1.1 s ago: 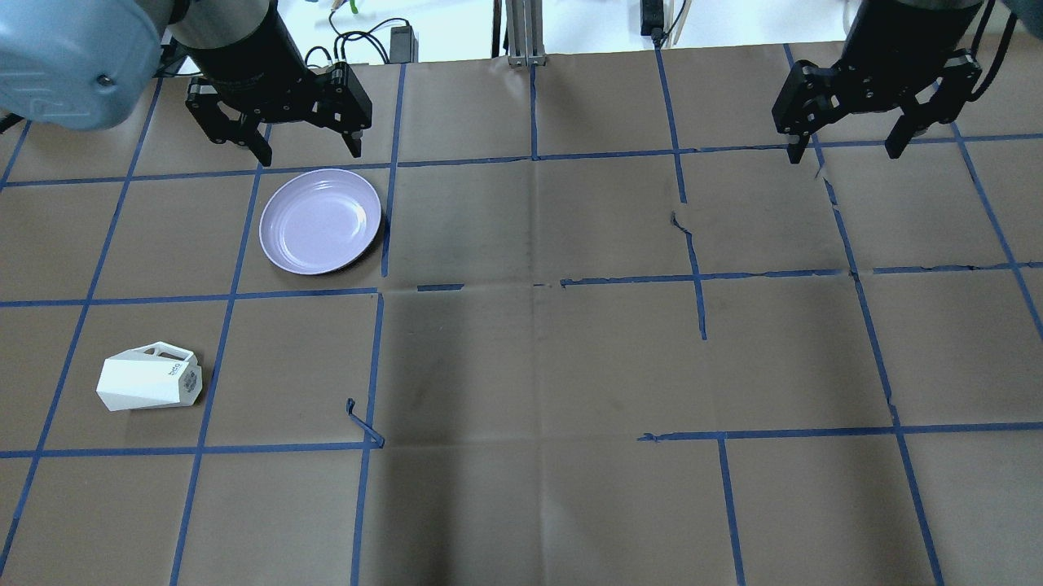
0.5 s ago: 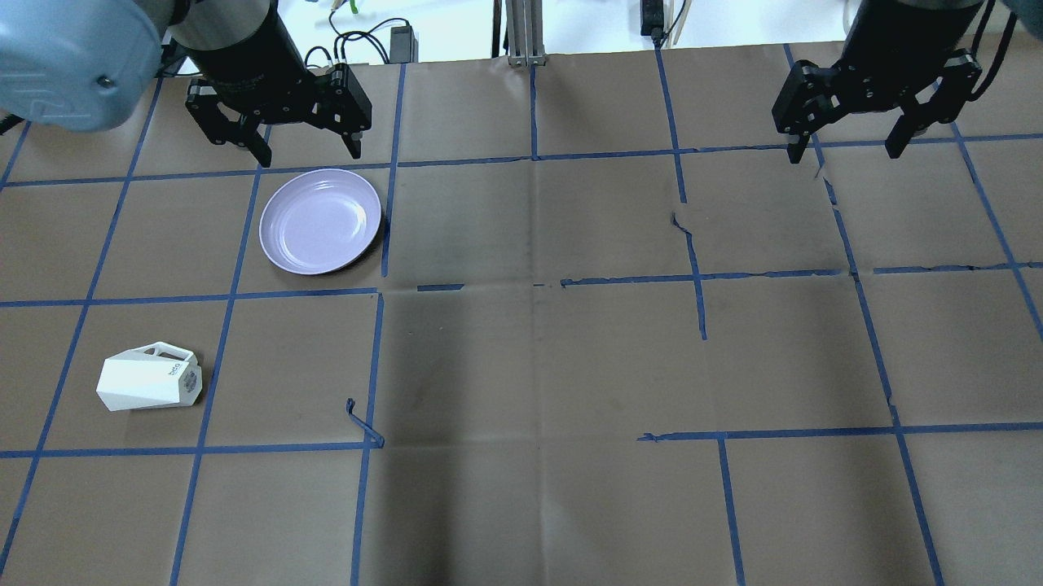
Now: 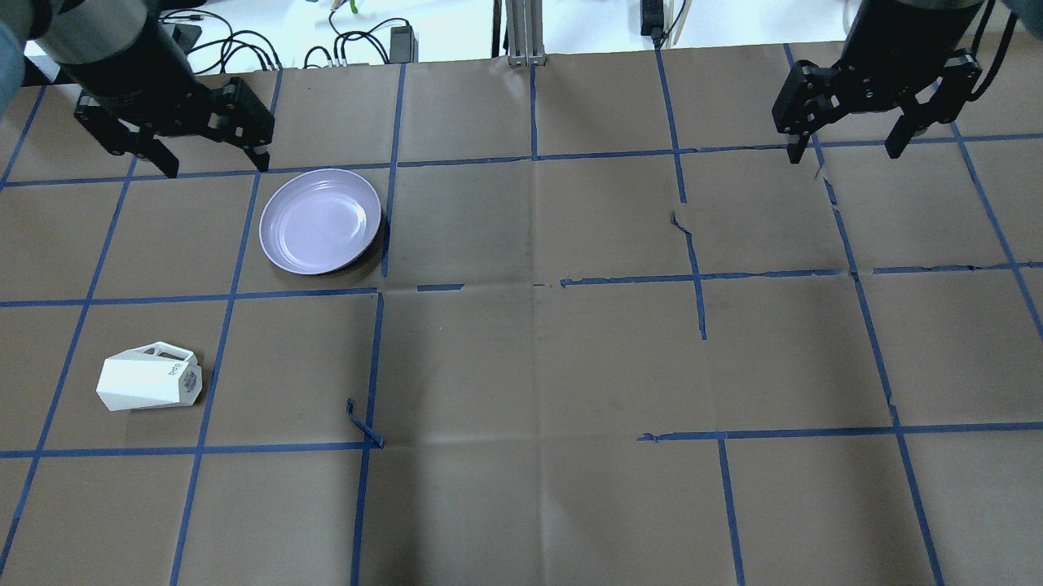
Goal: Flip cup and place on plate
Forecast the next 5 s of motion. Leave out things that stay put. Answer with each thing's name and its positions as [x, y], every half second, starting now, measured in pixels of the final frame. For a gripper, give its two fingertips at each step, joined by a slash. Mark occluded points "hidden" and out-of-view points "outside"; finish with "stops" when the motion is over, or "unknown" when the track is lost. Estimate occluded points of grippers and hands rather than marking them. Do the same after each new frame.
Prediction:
white faceted cup: [150, 378] [150, 378] [150, 378] [150, 378] [150, 378] [150, 378] [150, 378] [150, 378] [150, 377] [116, 354] [116, 307]
robot's left gripper: [177, 174]/[261, 168] outside/[71, 226] outside outside [38, 363]/[40, 354] [97, 378]/[83, 371] [124, 379]/[98, 369] [129, 376]/[106, 367] [124, 370]/[122, 369] [90, 346]/[89, 345] [49, 282]/[47, 280]

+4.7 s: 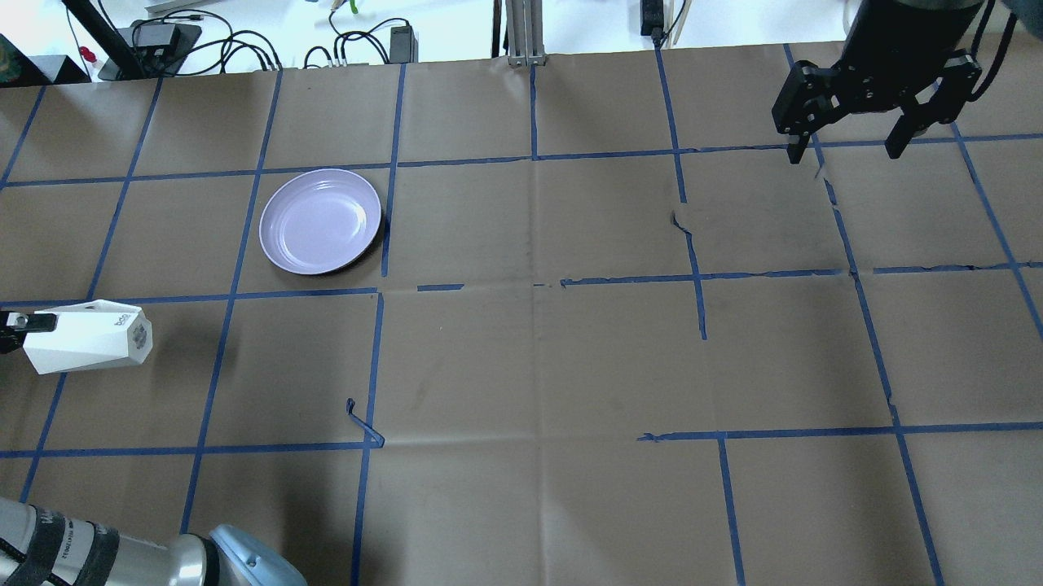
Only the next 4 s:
white faceted cup: [88, 337] [140, 279] [193, 222] [244, 162] [279, 146] [295, 173] [308, 192] [316, 205] [316, 205]
robot's left gripper: [56, 322]/[55, 321] [80, 237]/[80, 235] [214, 167]/[215, 166] [288, 119]/[291, 119] [305, 133]/[307, 134] [328, 179]/[330, 179] [329, 193]/[336, 194] [288, 170]/[333, 179] [253, 167]/[326, 173]

